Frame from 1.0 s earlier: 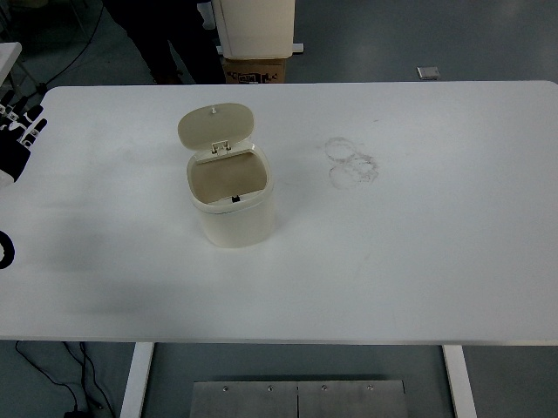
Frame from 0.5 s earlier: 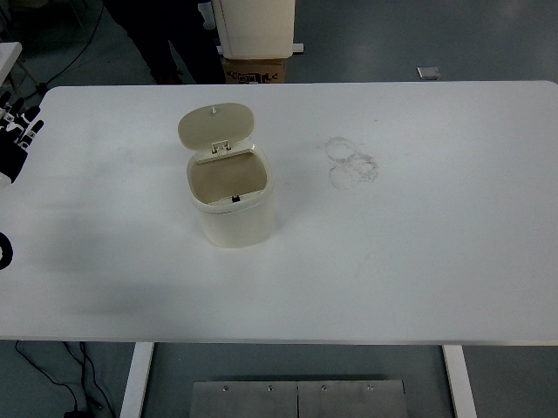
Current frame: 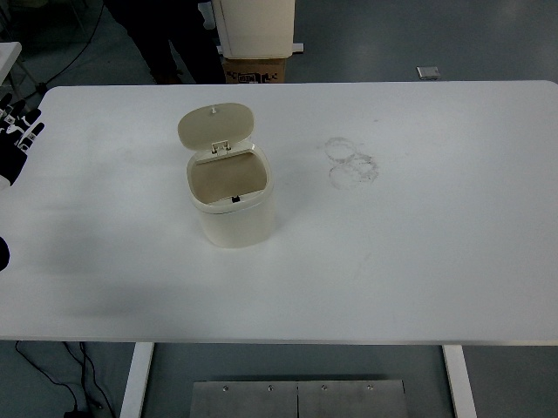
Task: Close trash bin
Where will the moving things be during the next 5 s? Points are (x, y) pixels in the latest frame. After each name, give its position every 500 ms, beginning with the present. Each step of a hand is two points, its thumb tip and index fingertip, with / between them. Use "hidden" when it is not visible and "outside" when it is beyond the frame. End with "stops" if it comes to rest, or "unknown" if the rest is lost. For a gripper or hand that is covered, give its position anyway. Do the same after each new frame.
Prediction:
cream trash bin lid: (216, 126) (216, 126) (216, 126) (216, 126) (216, 127) (218, 131) (222, 141) (225, 155) (228, 169) (229, 173) (229, 174)
black and white robot hand: (43, 125)/(39, 111) (46, 70)/(37, 53) (92, 37)/(90, 21) (165, 82)/(170, 60) (201, 135)/(205, 91) (195, 162)/(206, 115) (202, 181)/(216, 133) (206, 204)/(221, 158) (208, 223)/(221, 178) (209, 230)/(223, 187) (207, 218)/(220, 176)

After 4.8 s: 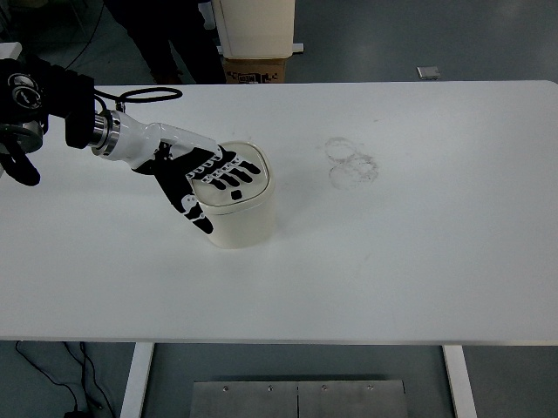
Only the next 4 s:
black and white robot hand: (211, 232)/(225, 189) (202, 203)/(214, 161) (154, 143)/(151, 118) (98, 95)/(87, 82) (43, 77)/(33, 69) (18, 89)/(9, 79) (15, 111)/(9, 94) outside outside

